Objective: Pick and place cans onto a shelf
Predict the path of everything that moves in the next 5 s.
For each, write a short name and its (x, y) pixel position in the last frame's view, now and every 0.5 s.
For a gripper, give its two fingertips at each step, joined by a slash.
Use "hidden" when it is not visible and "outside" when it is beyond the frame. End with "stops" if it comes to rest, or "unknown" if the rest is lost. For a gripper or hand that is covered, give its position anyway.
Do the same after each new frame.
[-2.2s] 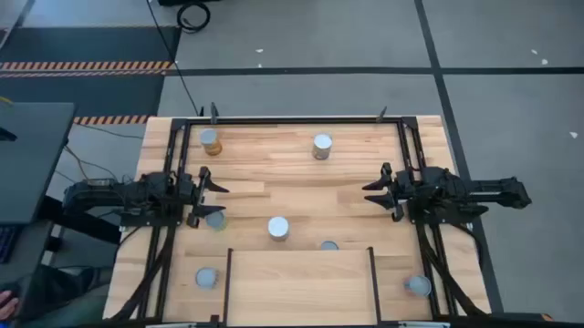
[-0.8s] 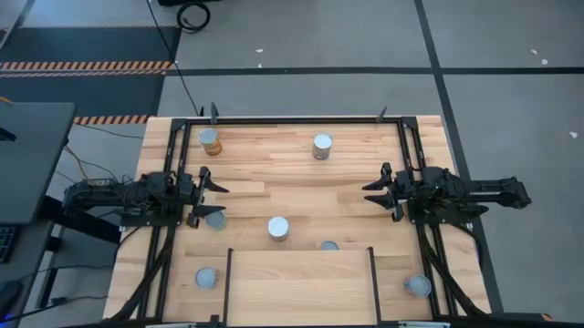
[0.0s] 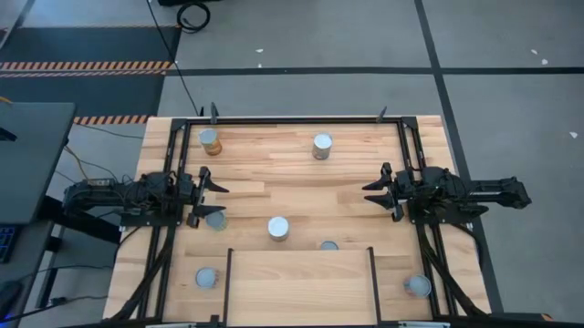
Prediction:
robot's right gripper: (363, 196)/(362, 188) (363, 196)/(362, 188) (363, 196)/(362, 188) (368, 176)/(366, 172) (358, 164)/(360, 159) (314, 164)/(318, 148) (313, 149)/(325, 133) (314, 143)/(328, 127) (314, 143)/(331, 132) (315, 144)/(333, 134) (316, 146)/(333, 136)

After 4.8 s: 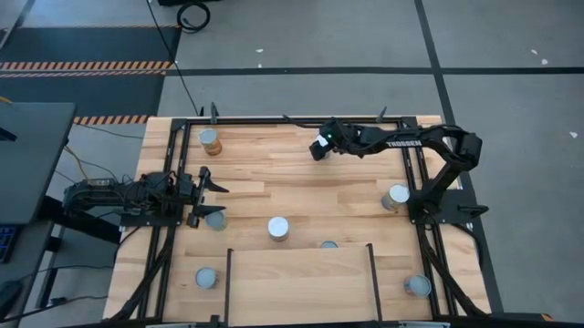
tall can with pale label: (321, 147) (321, 148) (313, 162) (303, 190) (297, 193) (301, 195) (325, 212) (350, 259) (354, 258) stops
robot's right gripper: (315, 144)/(332, 136) (316, 150)/(331, 142) (308, 165)/(319, 154) (302, 196)/(306, 180) (294, 203)/(296, 182) (295, 196)/(297, 180) (323, 221)/(327, 200) (348, 273)/(350, 249) (352, 268)/(357, 243) (353, 268)/(357, 242) (358, 199)/(366, 178)

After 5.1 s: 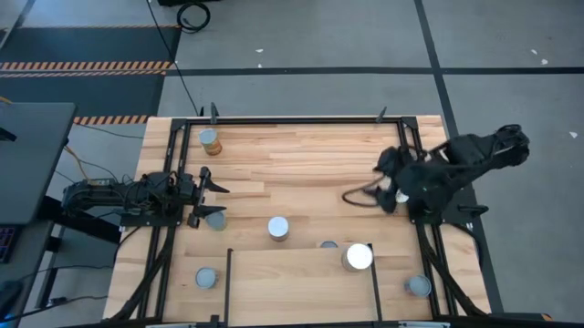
tall can with blue label: (395, 198) (395, 198) (395, 198) (396, 198) (395, 196) (389, 190) (384, 184) (354, 227) (323, 274) (359, 302) (366, 310)
robot's right gripper: (364, 191)/(374, 170) (381, 184)/(398, 167) (389, 197)/(404, 180) (385, 198)/(402, 183) (389, 200)/(405, 184) (389, 207)/(398, 191) (377, 193)/(385, 177) (328, 216)/(336, 199) (330, 281)/(334, 260) (367, 311)/(371, 287) (377, 321)/(381, 295)

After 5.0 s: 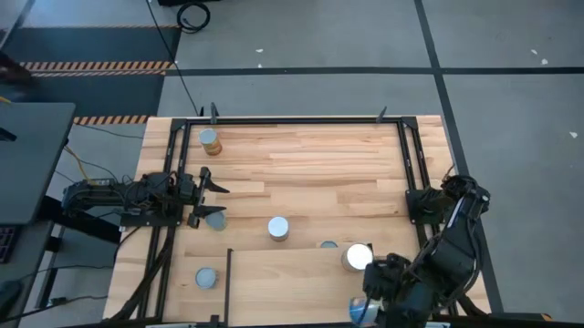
tall can with blue label: (367, 311) (364, 305) (362, 302) stops
robot's right gripper: (377, 322)/(380, 295) (373, 315)/(375, 288) (371, 314)/(374, 286) (367, 312)/(372, 282) (372, 320)/(371, 289) (372, 318)/(368, 302) (368, 309)/(367, 306) (370, 307)/(369, 305) (364, 308)/(363, 306) (369, 310)/(368, 309) (387, 300)/(385, 294)

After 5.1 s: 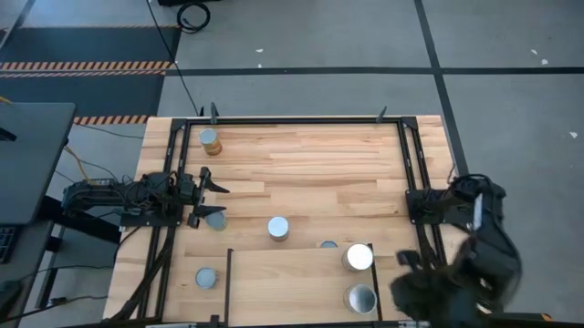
short can with blue and red label: hidden (417, 286) (417, 286) (417, 286) (417, 286) (402, 255) (387, 224) (362, 201) (322, 204) hidden hidden
robot's right gripper: (399, 310)/(396, 301) (429, 324)/(429, 295) (425, 303)/(425, 274) (422, 302)/(418, 274) (421, 301)/(418, 274) (422, 288)/(420, 268) (411, 239)/(412, 219) (364, 206)/(369, 187) (315, 239)/(320, 219) (326, 270)/(328, 248) (327, 277)/(328, 251)

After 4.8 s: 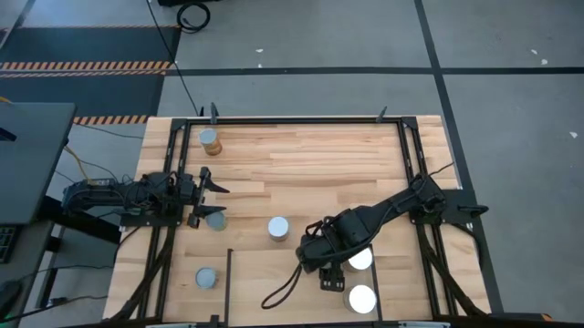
robot's left gripper: (230, 193)/(227, 208) (230, 193)/(227, 208) (230, 193)/(227, 208) (230, 192)/(227, 208) (230, 193)/(227, 208) (230, 193)/(227, 208) (230, 192)/(227, 208) (230, 192)/(227, 208) (229, 181)/(229, 196) stops
robot's right gripper: (327, 275)/(328, 250) (317, 271)/(321, 245) (325, 265)/(325, 239) (323, 263)/(321, 238) (324, 261)/(323, 236) (317, 258)/(319, 233) (307, 221)/(327, 211) (315, 225)/(335, 220) (319, 224)/(339, 224) stops

